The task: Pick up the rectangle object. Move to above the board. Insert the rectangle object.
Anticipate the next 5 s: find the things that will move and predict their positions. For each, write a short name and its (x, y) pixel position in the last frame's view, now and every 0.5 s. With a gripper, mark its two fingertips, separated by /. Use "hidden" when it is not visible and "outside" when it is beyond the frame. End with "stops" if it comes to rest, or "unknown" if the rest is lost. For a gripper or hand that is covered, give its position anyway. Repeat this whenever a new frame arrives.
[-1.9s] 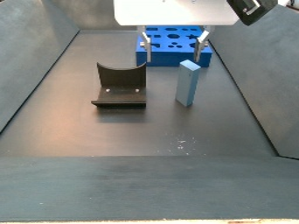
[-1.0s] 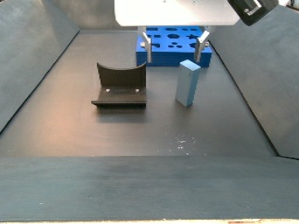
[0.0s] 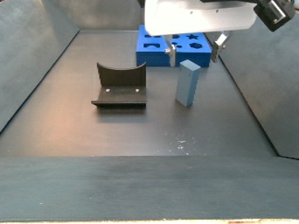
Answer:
light blue rectangular block: (188, 83) (188, 83) (188, 83) (188, 83) (195, 81) (198, 83) (194, 74) (193, 52) (195, 30) hidden hidden
white two-finger gripper: (173, 66)/(214, 62) (174, 74)/(211, 67) (172, 90)/(205, 80) (180, 94)/(211, 83) (190, 91)/(201, 86) (192, 93)/(204, 88) (188, 84)/(200, 79) (187, 63)/(199, 58) (188, 40)/(201, 35) outside outside

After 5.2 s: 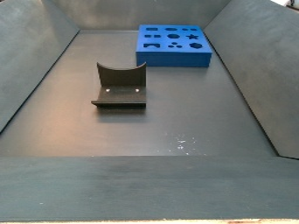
light blue rectangular block: hidden hidden hidden (165, 2) (160, 3) (153, 6) (155, 7) (157, 9) (158, 13) (154, 7) (155, 7)
white two-finger gripper: outside outside outside outside outside (148, 2)/(159, 2) (149, 5)/(160, 5) (151, 9)/(161, 11) (153, 14)/(161, 16) (152, 4)/(156, 7) (154, 5)/(156, 7)

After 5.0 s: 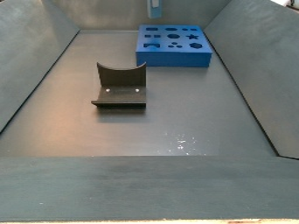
light blue rectangular block: (155, 7) (155, 7) (149, 7) (147, 7) (148, 10) (152, 13) (152, 17) (155, 21) (156, 23) stops
white two-finger gripper: (154, 5)/(156, 7) (155, 5)/(154, 7) (150, 4)/(149, 7) (148, 6)/(145, 9) (149, 10)/(146, 13) (152, 15)/(150, 18) (153, 19)/(151, 22) (155, 24)/(153, 27) (156, 26)/(154, 29) stops

